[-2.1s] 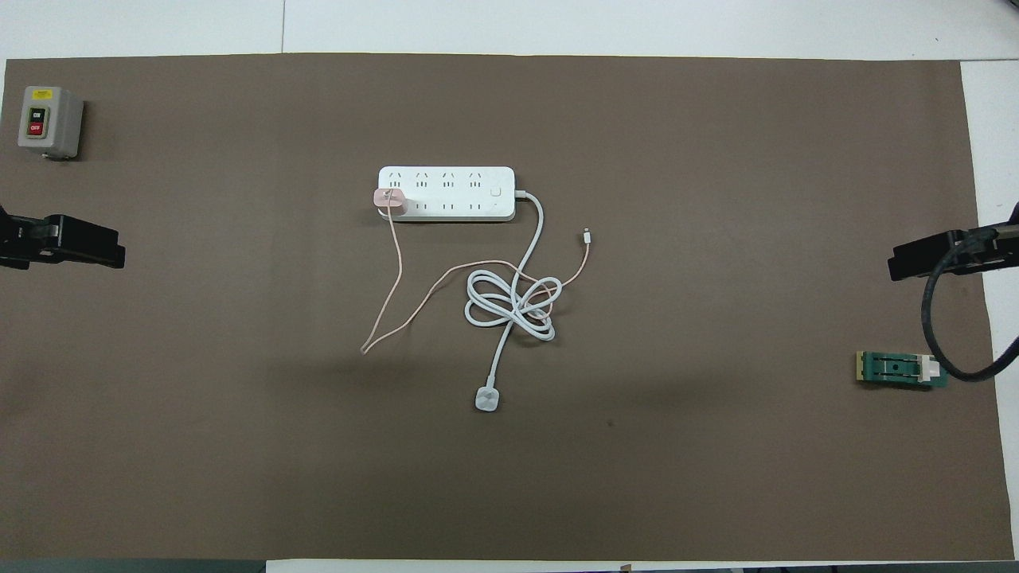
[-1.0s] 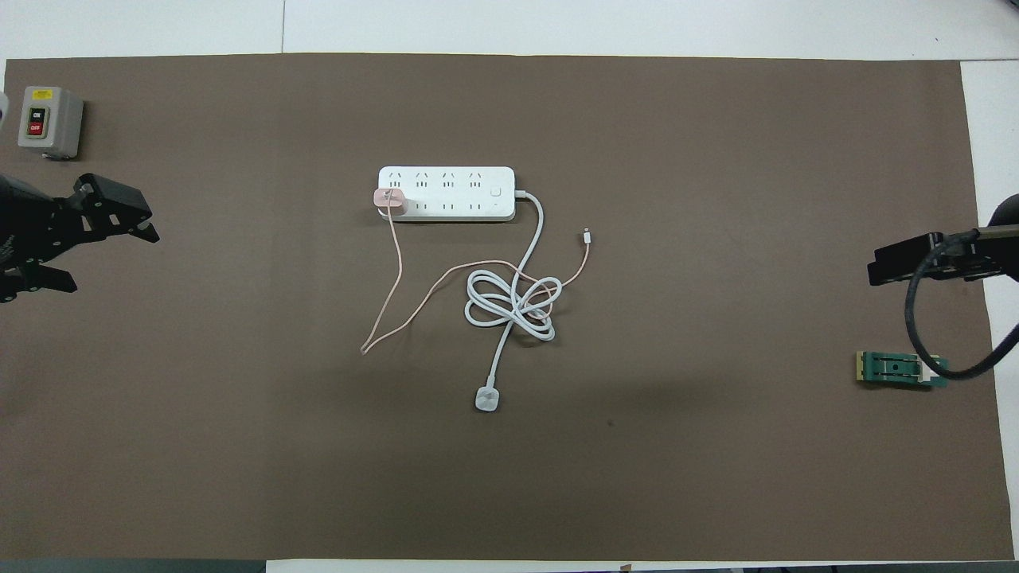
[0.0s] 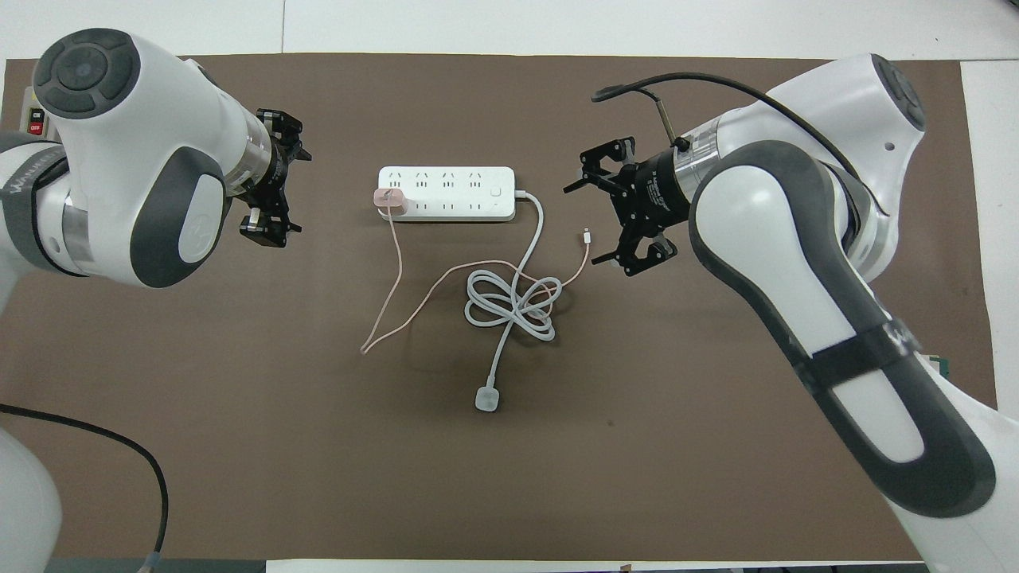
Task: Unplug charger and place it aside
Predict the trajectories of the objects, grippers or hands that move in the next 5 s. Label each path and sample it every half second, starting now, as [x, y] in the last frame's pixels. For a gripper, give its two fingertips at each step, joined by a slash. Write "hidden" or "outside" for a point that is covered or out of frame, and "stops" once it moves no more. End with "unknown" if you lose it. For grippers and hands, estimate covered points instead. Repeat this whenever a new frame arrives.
robot's left gripper: [300, 159]/[291, 224] [308, 148]/[313, 210] [342, 148]/[350, 205] [371, 162]/[379, 217] [385, 172]/[392, 226] [383, 175]/[387, 228] [381, 173]/[386, 226] [382, 168]/[387, 221] [389, 179]/[392, 211] [391, 191]/[392, 209] [388, 189]/[389, 206]
robot's right gripper: [597, 256]/[571, 192] [539, 236]/[526, 177] [510, 217]/[502, 163] [489, 208]/[483, 155] [486, 215]/[480, 163] stops

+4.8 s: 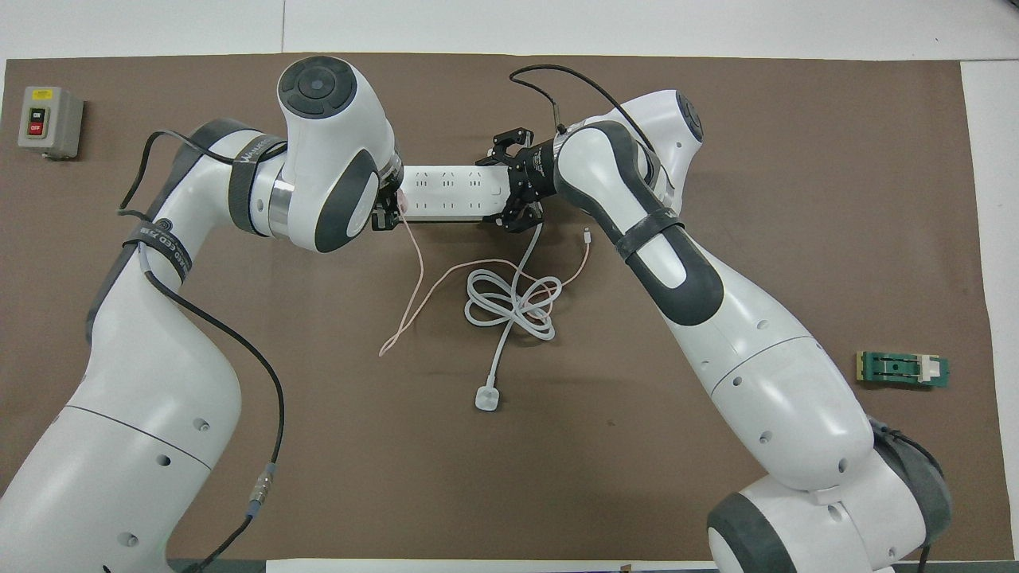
pink charger with cable: [390, 199] [387, 196] [360, 185] [247, 188] [197, 199] [165, 217] [181, 251] [205, 280] [204, 285] stops
robot's left gripper: [391, 191]/[392, 208] [372, 176]/[372, 195] [368, 175]/[360, 193] [259, 185]/[238, 194] [178, 200]/[157, 203] [177, 218]/[159, 219] [182, 250]/[168, 251] [211, 287]/[200, 288] [208, 292]/[188, 293] [188, 278]/[149, 276] [129, 254]/[74, 263]
robot's right gripper: [486, 217]/[479, 168] [486, 217]/[479, 168] [486, 217]/[479, 168] [478, 218]/[472, 166] [495, 205]/[488, 151] [560, 185]/[547, 126] [677, 177]/[653, 112] [790, 184]/[733, 136] [922, 170]/[842, 156] [1017, 196]/[923, 205] outside/[948, 253]

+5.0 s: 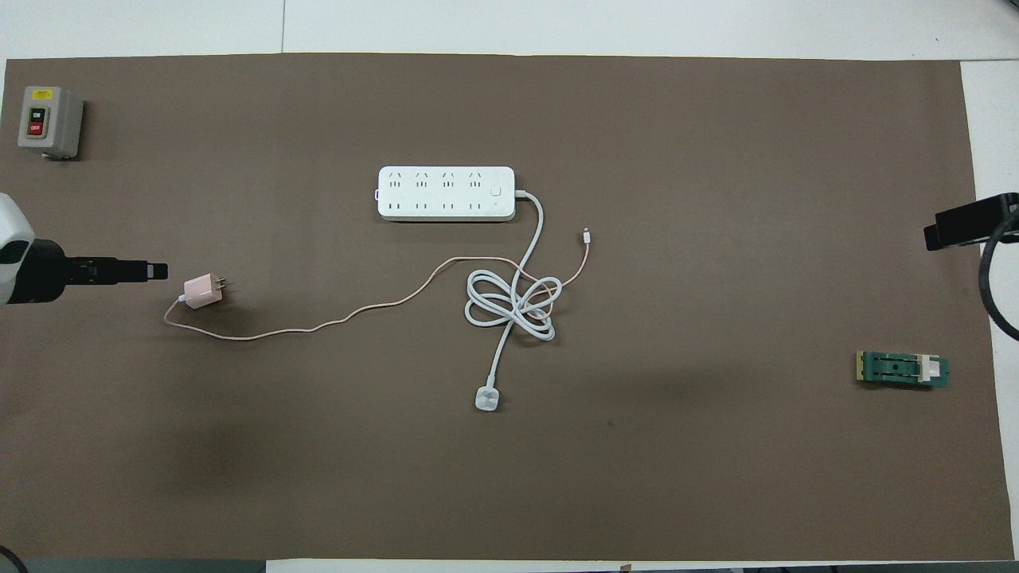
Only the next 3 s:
robot's left gripper: [129, 252]/[72, 262] [129, 258]/[52, 276] [127, 288]/[46, 305] [165, 273]/[85, 283] [151, 262]/[69, 257] [148, 262]/[67, 259] [135, 265]/[50, 264]
robot's right gripper: outside/[948, 254] outside/[930, 264] outside/[931, 266] outside/[932, 266] outside/[930, 267] [1017, 259]/[927, 269] [1012, 266]/[923, 276]

